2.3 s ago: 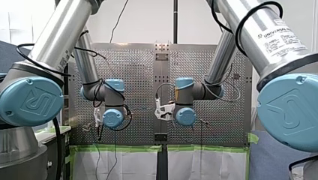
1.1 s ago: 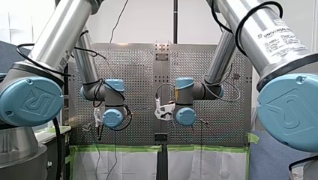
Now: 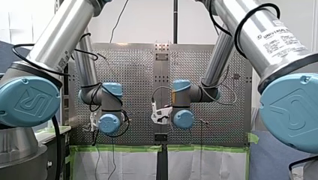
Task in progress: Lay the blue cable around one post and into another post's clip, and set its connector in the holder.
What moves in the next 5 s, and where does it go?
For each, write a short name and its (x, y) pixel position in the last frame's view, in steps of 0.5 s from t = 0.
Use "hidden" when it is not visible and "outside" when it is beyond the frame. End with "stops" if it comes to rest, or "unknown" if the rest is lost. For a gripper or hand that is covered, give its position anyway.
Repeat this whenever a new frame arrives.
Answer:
blue cable: (113, 144) (106, 148) (111, 144) (110, 137) (108, 131) (104, 123) (99, 116) (91, 108) (90, 105) (88, 103) (87, 103)
robot's left gripper: (123, 115) (119, 119) (124, 113) (118, 101) (116, 89) (113, 73) (102, 61) (92, 46) (88, 43) (88, 46) (81, 49)
robot's right gripper: (168, 111) (168, 122) (169, 116) (167, 99) (165, 76) (162, 68) (160, 62) (158, 58) (157, 52) (153, 49) (151, 45)

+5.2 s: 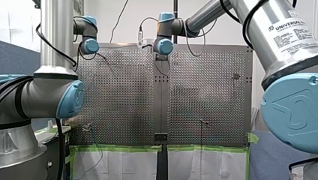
blue cable: (86, 103) (86, 103) (87, 104) (87, 105) (89, 105) (90, 106) (92, 107) (93, 107) stops
robot's left gripper: (79, 50) (83, 50) (83, 56) (83, 58) (84, 62) (87, 65) (90, 69) (97, 65) (96, 67) (91, 70) (88, 70)
robot's right gripper: (151, 44) (148, 46) (150, 49) (153, 55) (153, 56) (153, 56) (153, 57) (153, 57) (154, 63) (157, 70) (163, 78)

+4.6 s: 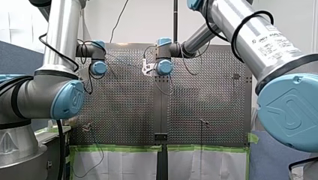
blue cable: (93, 108) (95, 107) (97, 105) (101, 102) (107, 99) (113, 97) (119, 95) (125, 95) (129, 95) (129, 97) (128, 98)
robot's right gripper: (157, 71) (163, 79) (169, 86) (182, 92) (197, 97) (211, 102) (225, 106) (242, 115) (253, 115) (251, 115) (244, 123)

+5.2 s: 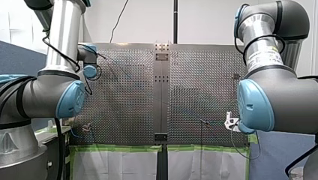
blue cable: (128, 99) (128, 101) (129, 101) (129, 102) (127, 104) (127, 105) (127, 105) (127, 105) stops
robot's left gripper: (94, 70) (94, 70) (93, 70) (93, 70) (88, 73) (92, 71) (92, 73) (94, 72) (92, 73) stops
robot's right gripper: (245, 125) (242, 130) (241, 127) (241, 132) (240, 133) stops

